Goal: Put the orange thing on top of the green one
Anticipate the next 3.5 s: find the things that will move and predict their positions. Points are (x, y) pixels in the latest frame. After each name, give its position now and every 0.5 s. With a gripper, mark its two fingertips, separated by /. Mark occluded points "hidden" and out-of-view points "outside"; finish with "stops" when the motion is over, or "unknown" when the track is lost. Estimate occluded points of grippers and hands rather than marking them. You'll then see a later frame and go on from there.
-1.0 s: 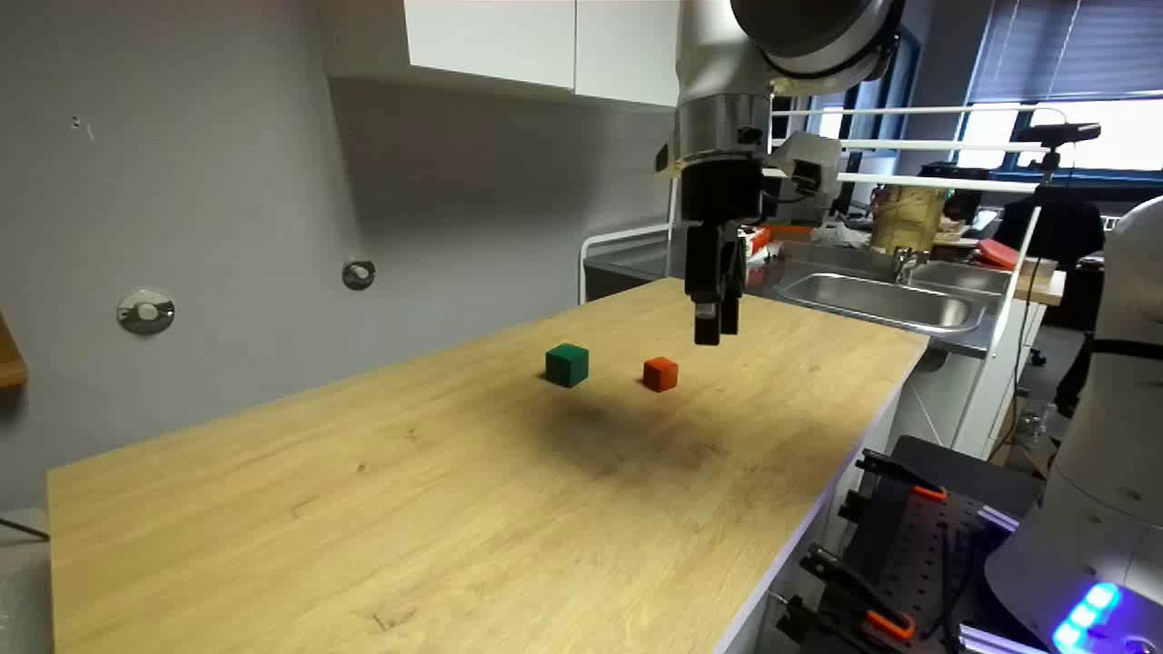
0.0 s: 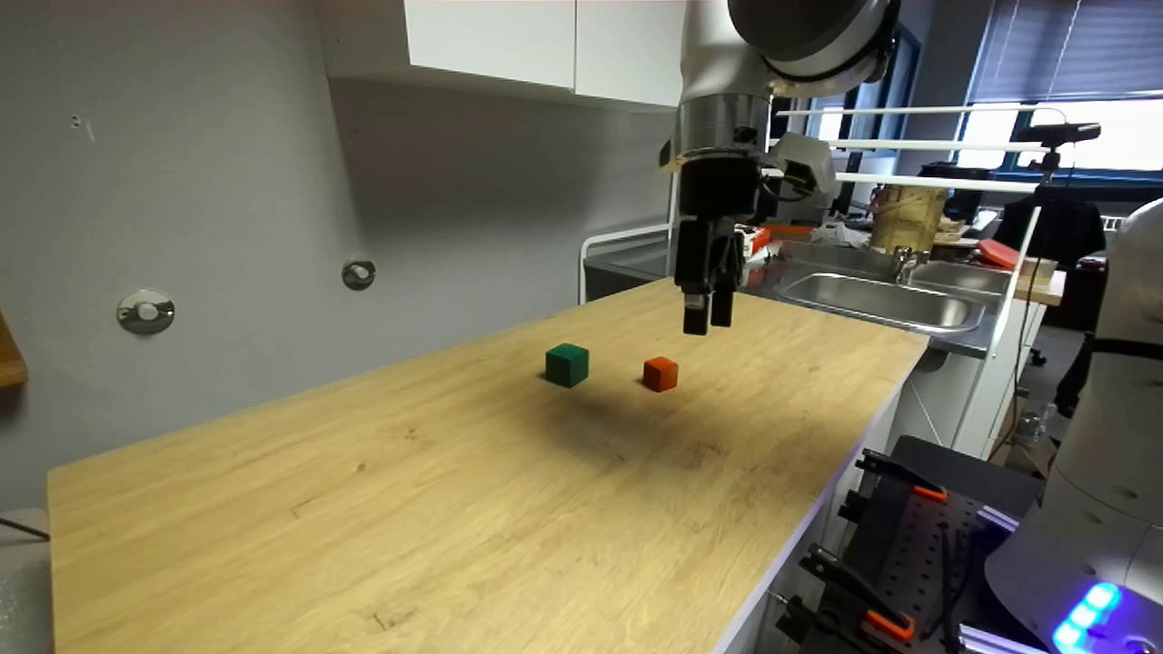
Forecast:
orange cube: (660, 374) (660, 374) (660, 374) (660, 374) (660, 372) (637, 348) (600, 334) (581, 343)
gripper: (719, 323)/(697, 330) (697, 295)/(662, 293) (689, 314)/(649, 313) (685, 357)/(643, 359) (669, 369)/(649, 371) (648, 348)/(628, 349) (610, 333)/(590, 336) (591, 340)/(571, 344)

